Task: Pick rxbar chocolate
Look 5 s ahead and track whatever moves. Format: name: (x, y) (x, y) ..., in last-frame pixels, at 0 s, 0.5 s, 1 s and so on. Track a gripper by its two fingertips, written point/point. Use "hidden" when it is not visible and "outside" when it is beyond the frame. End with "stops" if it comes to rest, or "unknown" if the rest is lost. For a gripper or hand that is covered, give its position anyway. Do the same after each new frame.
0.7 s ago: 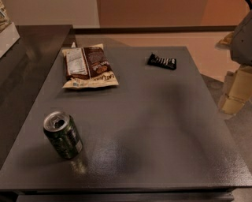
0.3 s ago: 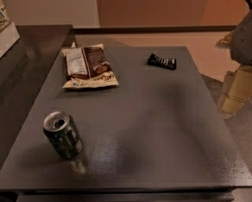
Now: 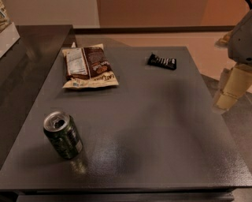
robot gripper: (217, 111)/(216, 45) (205, 99)/(212, 42) (195, 91)/(206, 41) (185, 84)/(198, 42) (176, 77)/(190, 43) (171, 78)/(183, 46) (165, 79)/(176, 49) (162, 75)/(171, 52) (159, 72)/(166, 55) (160, 69)/(164, 57) (161, 67)/(163, 59)

